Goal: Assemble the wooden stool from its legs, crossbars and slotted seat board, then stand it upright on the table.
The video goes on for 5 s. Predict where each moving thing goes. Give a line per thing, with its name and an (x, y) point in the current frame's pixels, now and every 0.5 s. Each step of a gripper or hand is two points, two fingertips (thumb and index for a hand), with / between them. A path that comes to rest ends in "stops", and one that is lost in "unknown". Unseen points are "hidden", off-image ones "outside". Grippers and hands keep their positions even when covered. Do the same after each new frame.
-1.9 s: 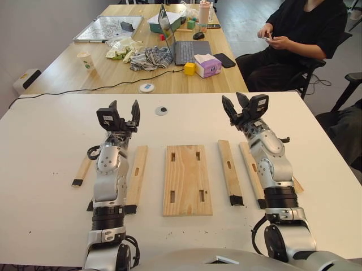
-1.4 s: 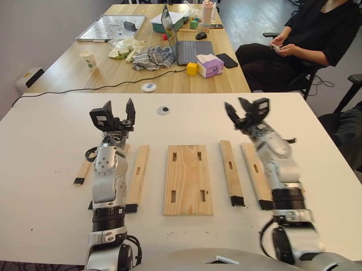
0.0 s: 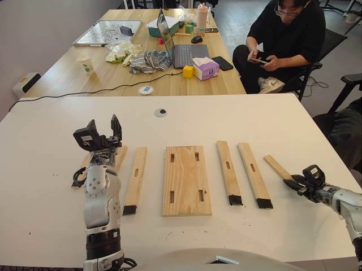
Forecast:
short wooden crossbar: (284, 173) (251, 152) (217, 131) (184, 111) (148, 127) (126, 150) (120, 159) (123, 161) (128, 158) (134, 155) (132, 156)
smartphone: (260, 61) (261, 59) (263, 58) (264, 56) (259, 56) (260, 53) (263, 48) (266, 51) stops
left gripper: (93, 119)/(114, 114) (119, 111)/(136, 107) (145, 103)/(159, 99) (171, 94)/(181, 91) (138, 114)/(145, 112) (117, 138)/(124, 136) (110, 148)/(117, 146) (115, 150)/(122, 149) (121, 148)/(128, 146) (127, 145)/(135, 143) (123, 160)/(135, 158)
right gripper: (283, 180)/(291, 175) (252, 162)/(259, 156) (221, 144)/(228, 136) (189, 126)/(196, 117) (201, 131)/(208, 120) (217, 129)/(226, 118) (219, 130)/(228, 120) (219, 135)/(226, 125) (222, 132)/(230, 123) (226, 129)/(235, 120) (227, 130)/(236, 122)
hand on the left: (255, 57)/(251, 61) (257, 55)/(253, 59) (258, 53)/(255, 57) (260, 51)/(257, 55) (257, 52)/(253, 56) (256, 40)/(252, 42) outside (297, 2)/(304, 1) outside outside outside
hand on the right: (267, 58)/(261, 66) (269, 57)/(263, 64) (272, 56)/(265, 62) (274, 54)/(266, 60) (267, 58)/(262, 64) (266, 56)/(264, 60) (266, 49)/(265, 54) (266, 50)/(265, 54) (268, 51)/(267, 55) stops

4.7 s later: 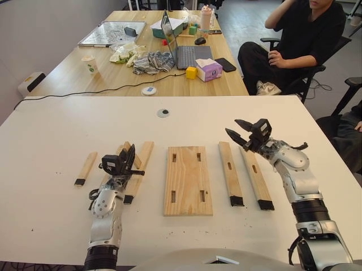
short wooden crossbar: (133, 155) (132, 157) (132, 158) (135, 158) (140, 137) (155, 73) (161, 78) (159, 80) (163, 93) (184, 143) (182, 158)
wooden leg with black tip: (138, 172) (137, 174) (136, 175) (136, 174) (146, 155) (184, 92) (191, 95) (188, 95) (192, 105) (212, 147) (209, 159)
smartphone: (267, 51) (266, 50) (266, 52) (265, 57) (266, 60) (266, 57) (266, 57) (268, 55) stops
left gripper: (124, 147)/(134, 144) (122, 168)/(136, 168) (121, 180)/(137, 182) (124, 181)/(138, 183) (135, 162)/(146, 166) (169, 109)/(175, 111) (174, 115)/(180, 116) (171, 115)/(177, 117) (164, 118)/(170, 119) (131, 128)/(139, 127) (125, 131)/(133, 129)
right gripper: (225, 128)/(234, 120) (228, 132)/(237, 124) (229, 134)/(239, 126) (229, 133)/(239, 126) (227, 118)/(236, 112) (198, 87)/(198, 85) (192, 72)/(190, 88) (192, 70)/(188, 82) (190, 84)/(188, 91) (204, 135)/(204, 130) (200, 149)/(201, 142)
hand on the left: outside outside (287, 15)/(288, 19) (268, 42)/(267, 46) (259, 56)/(256, 60) (259, 53)/(257, 58) (260, 52)/(257, 57) (262, 50)/(259, 55) stops
hand on the right: (270, 52)/(268, 56) (270, 53)/(269, 57) (271, 54)/(269, 59) (273, 56)/(267, 62) (275, 58)/(267, 63) (275, 56)/(268, 61) stops

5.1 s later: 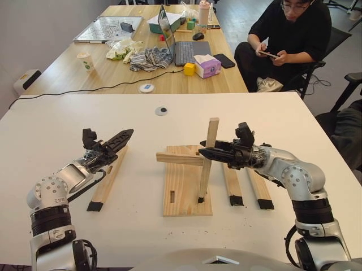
slotted wooden seat board: (187, 180) (187, 180) (187, 170) (182, 165) (178, 165) stops
short wooden crossbar: (180, 159) (179, 163) (188, 162) (180, 163) (173, 164) stops
wooden leg with black tip: (208, 160) (206, 161) (217, 161) (211, 162) (204, 163) stops
wooden leg with black tip: (256, 175) (256, 175) (256, 175) (256, 175) (256, 175) (256, 175) (256, 174) (263, 128) (211, 84) (177, 59) (167, 60)
left gripper: (125, 131)/(134, 129) (124, 133)/(132, 131) (122, 135)/(130, 133) (121, 138)/(129, 136) (119, 142)/(127, 140) (115, 146)/(123, 143) (118, 148)/(126, 146) (96, 108)/(117, 110) (142, 79)/(155, 87) (170, 62)/(178, 73) (169, 62)/(182, 73)
right gripper: (199, 150)/(200, 143) (196, 154)/(197, 145) (209, 162)/(208, 149) (201, 168)/(201, 154) (214, 168)/(219, 155) (248, 163)/(262, 154) (250, 180)/(262, 173) (258, 135)/(271, 131) (211, 112)/(221, 99) (180, 100)/(189, 81) (175, 107)/(184, 87)

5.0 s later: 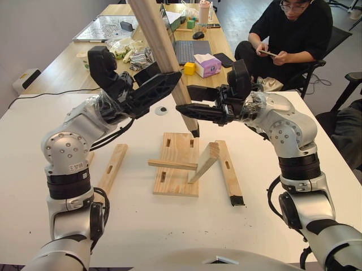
slotted wooden seat board: (178, 165) (178, 165) (178, 165) (178, 165) (178, 165) (179, 165) (180, 165) (181, 165) (185, 165) (191, 163) (197, 160)
short wooden crossbar: (173, 164) (173, 164) (173, 164) (173, 164) (173, 164) (174, 165) (175, 165) (178, 166) (183, 165) (193, 162) (201, 157)
wooden leg with black tip: (204, 163) (204, 163) (204, 163) (204, 163) (204, 163) (205, 163) (207, 163) (210, 163) (215, 163) (225, 160) (232, 153)
wooden leg with black tip: (167, 60) (158, 74) (145, 109) (139, 144) (137, 150) (138, 153) (140, 156) (142, 158) (151, 159) (163, 157) (173, 154)
left gripper: (169, 62)/(182, 73) (161, 72)/(172, 80) (144, 101)/(152, 105) (136, 136)/(144, 141) (134, 146)/(144, 155) (135, 150)/(145, 161) (137, 153)/(146, 165) (140, 156)/(148, 168) (149, 157)/(156, 169) (162, 156)/(168, 168) (173, 152)/(179, 164)
right gripper: (175, 107)/(184, 87) (178, 111)/(183, 90) (188, 100)/(190, 80) (202, 86)/(206, 69) (201, 91)/(205, 73) (199, 96)/(203, 79) (198, 102)/(202, 86) (197, 107)/(201, 91) (199, 109)/(204, 94) (201, 93)/(204, 75) (198, 143)/(195, 124)

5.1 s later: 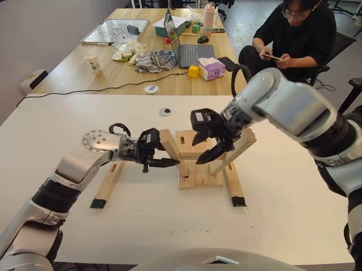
slotted wooden seat board: (197, 160) (199, 159) (199, 159) (199, 157) (200, 156) (200, 156) (200, 155) (200, 157) (195, 160) (177, 160) (176, 166)
short wooden crossbar: (202, 156) (203, 155) (204, 156) (205, 154) (207, 153) (207, 153) (207, 153) (210, 155) (211, 156) (204, 148) (202, 147)
wooden leg with black tip: (233, 151) (234, 151) (234, 151) (236, 149) (237, 148) (237, 148) (237, 147) (239, 147) (235, 143) (213, 124) (208, 127)
wooden leg with black tip: (174, 153) (176, 152) (178, 152) (180, 150) (182, 149) (182, 150) (182, 150) (184, 154) (190, 162) (199, 170) (197, 163)
left gripper: (175, 151)/(180, 163) (176, 151)/(182, 161) (177, 151)/(183, 162) (180, 149)/(186, 160) (174, 148)/(180, 159) (161, 147)/(170, 158) (149, 146)/(159, 158) (144, 144)/(156, 155) (145, 142)/(158, 152) (144, 143)/(157, 151) (131, 139)/(145, 147)
right gripper: (196, 164)/(192, 145) (198, 161)/(196, 150) (199, 161)/(198, 151) (199, 159)/(198, 150) (206, 161)/(207, 152) (216, 166)/(220, 156) (226, 171)/(233, 160) (226, 168)/(236, 160) (219, 157)/(229, 151) (211, 148)/(214, 135) (222, 172)/(222, 158)
hand on the right: (281, 57)/(275, 61) (280, 56)/(274, 60) (281, 60)/(275, 63) (281, 60)/(275, 64) (280, 59)/(275, 62) (278, 56)/(273, 60) (276, 53)/(271, 58) (275, 52)/(270, 57) (276, 53)/(272, 57) (281, 53)/(275, 56) (278, 52)/(272, 56)

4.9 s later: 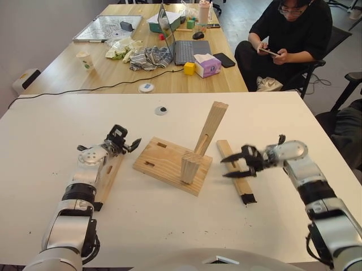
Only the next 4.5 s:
slotted wooden seat board: (173, 165) (187, 169) (186, 172) (188, 176) (186, 176) stops
short wooden crossbar: (200, 150) (211, 135) (207, 131) (190, 131) (186, 130) stops
wooden leg with black tip: (210, 130) (198, 118) (188, 116) (166, 125) stops
wooden leg with black tip: (189, 168) (226, 142) (229, 135) (213, 127) stops
short wooden crossbar with black tip: hidden (84, 169) hidden (84, 169) (84, 169) (84, 169) (84, 169) (82, 148) (118, 75) (175, 14)
left gripper: (126, 133)/(141, 138) (151, 163)/(158, 180) (144, 126)/(157, 139) (156, 159)/(164, 177) (102, 157)/(117, 169) (50, 151)/(73, 154) (72, 179)/(89, 178) (75, 160)/(86, 160) (105, 92)/(119, 98) (157, 34)/(174, 48)
right gripper: (222, 176)/(221, 161) (222, 156)/(227, 145) (230, 168)/(232, 155) (215, 182)/(216, 169) (218, 182)/(220, 169) (224, 178)/(228, 166) (224, 178)/(227, 165) (244, 141)/(251, 130) (239, 52)/(251, 46) (187, 0)/(195, 0)

